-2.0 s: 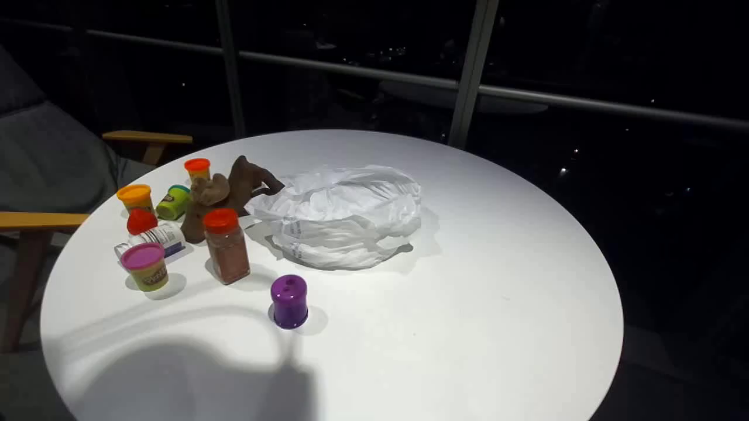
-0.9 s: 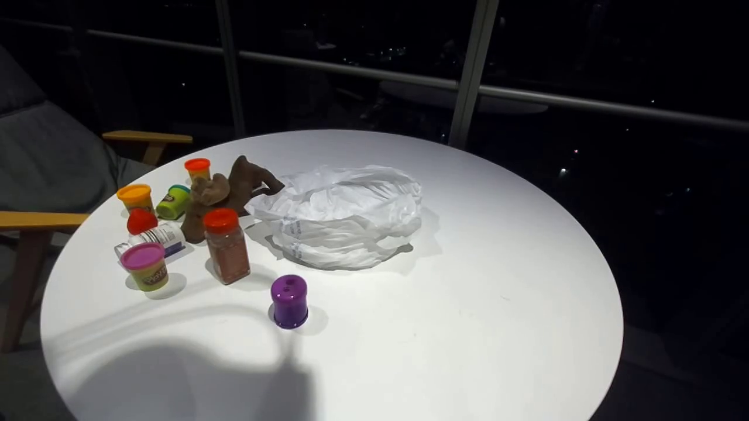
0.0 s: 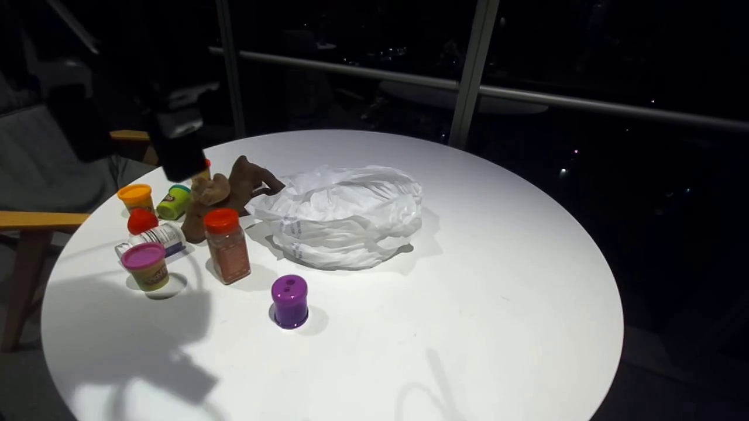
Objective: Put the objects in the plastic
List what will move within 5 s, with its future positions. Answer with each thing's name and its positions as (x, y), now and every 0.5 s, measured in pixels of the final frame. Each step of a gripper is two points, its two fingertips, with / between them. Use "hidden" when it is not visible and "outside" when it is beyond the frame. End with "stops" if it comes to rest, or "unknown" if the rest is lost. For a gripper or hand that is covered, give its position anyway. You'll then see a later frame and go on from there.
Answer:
purple plastic container: (289, 302) (289, 302) (289, 302) (289, 302) (296, 304) (304, 307) (307, 310) (310, 312) (307, 249) (301, 160) (328, 192)
gripper: (194, 171)/(107, 158) (207, 241)/(138, 229) (221, 311)/(159, 297) (248, 303)/(196, 295) (298, 309)/(248, 298) (340, 315)/(289, 299) (333, 328)/(284, 308) (328, 319)/(302, 308) (334, 280)/(306, 270) (319, 168)/(296, 164) (341, 203)/(323, 196)

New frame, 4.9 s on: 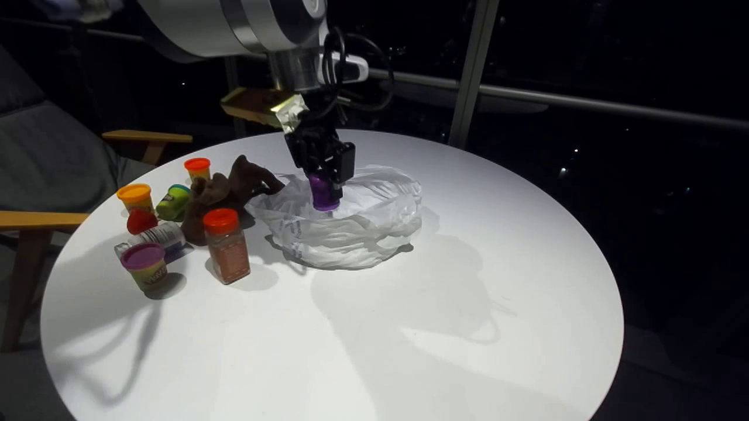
purple plastic container: (324, 191) (354, 201) (365, 224) (365, 231) stops
spice jar with red lid: (227, 247) (227, 247) (227, 247) (227, 247) (227, 247) (227, 247) (227, 247) (228, 247) (229, 247) (235, 243) (270, 201)
gripper: (336, 198)/(318, 191) (373, 209)/(357, 200) (375, 247)/(360, 235) (423, 205)/(391, 183) (351, 139)/(309, 128) (191, 159)/(153, 146) (175, 216)/(143, 191) (207, 235)/(179, 207) (223, 243)/(198, 217) (240, 236)/(225, 224) (248, 225)/(233, 216)

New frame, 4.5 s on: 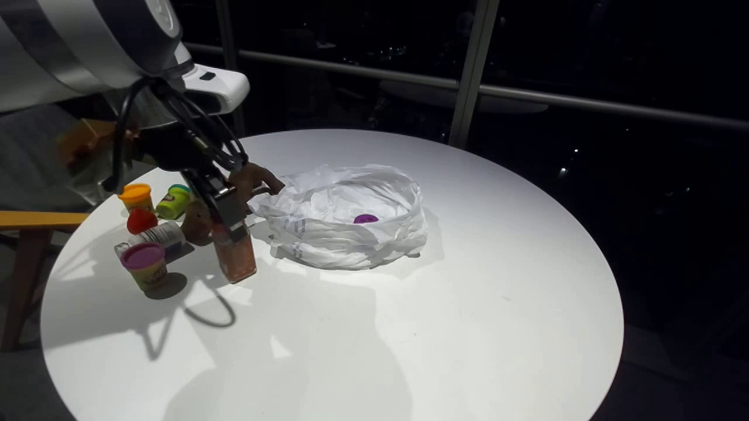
spice jar with red lid: (233, 246) (268, 203) (302, 161) (334, 141) (360, 163) (387, 185) (396, 196) stops
gripper: (238, 237)/(224, 224) (246, 229)/(231, 220) (288, 125)/(272, 122) (352, 131)/(336, 125) (371, 171)/(360, 161) (401, 182)/(390, 171) (404, 191)/(393, 177) (403, 133)/(383, 114) (275, 132)/(248, 116) (107, 238)/(80, 213) (61, 262)/(25, 235)

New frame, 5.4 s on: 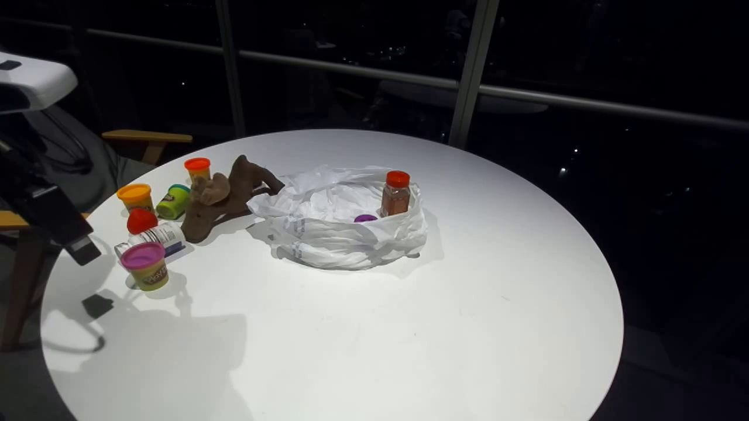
Play-Doh tub with pink lid: (146, 267) (146, 267) (145, 265) (157, 253) (185, 232) (210, 190) (266, 186) (323, 184) (354, 190) (358, 198) (358, 198)
gripper: (88, 256)/(50, 232) (124, 264)/(90, 241) (148, 275)/(122, 254) (138, 273)/(126, 261) (176, 243)/(166, 234) (202, 203)/(192, 195) (282, 155)/(272, 148) (337, 187)/(327, 180) (349, 189)/(337, 177) (338, 150)/(315, 132) (224, 162)/(199, 147)

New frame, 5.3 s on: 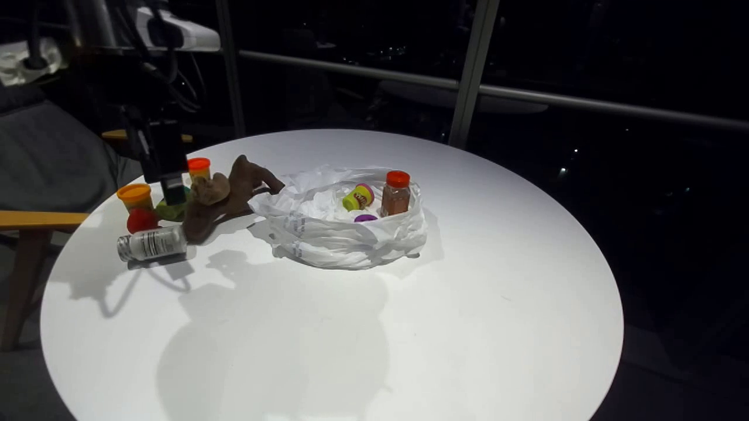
clear bottle with white label: (153, 244) (153, 244) (153, 244) (153, 244) (157, 242) (183, 222) (249, 160) (301, 177) (327, 197) (346, 217) (349, 220)
gripper: (178, 202)/(157, 182) (127, 231)/(121, 198) (113, 242)/(116, 206) (132, 247)/(135, 212) (148, 252)/(150, 233) (173, 233)/(174, 215) (251, 161)/(246, 146) (301, 183)/(293, 171) (336, 194)/(326, 185) (348, 228)/(336, 217) (355, 165)/(332, 147)

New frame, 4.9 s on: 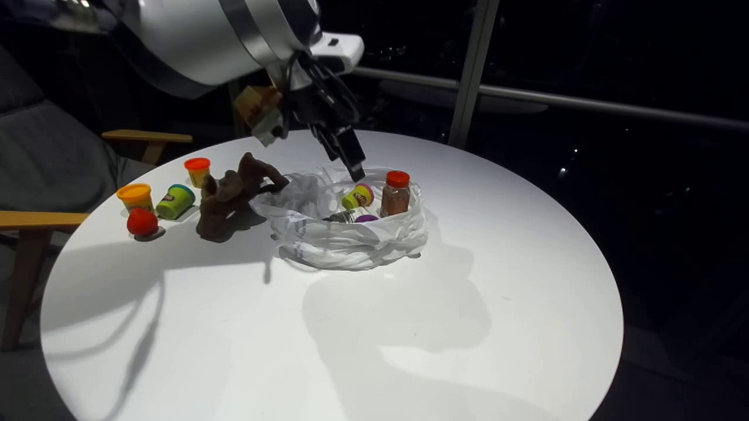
red toy strawberry: (142, 222) (142, 222) (142, 222) (142, 222) (142, 222) (142, 222) (142, 222) (143, 223) (145, 223) (154, 223) (198, 168)
gripper: (358, 178)/(336, 160) (248, 109)/(227, 98) (123, 168)/(90, 157) (119, 177)/(82, 166) (110, 181)/(72, 171) (100, 190)/(52, 188) (132, 193)/(86, 197) (147, 212)/(102, 216) (151, 224)/(128, 226) (161, 222)/(140, 225) (205, 169)/(187, 172)

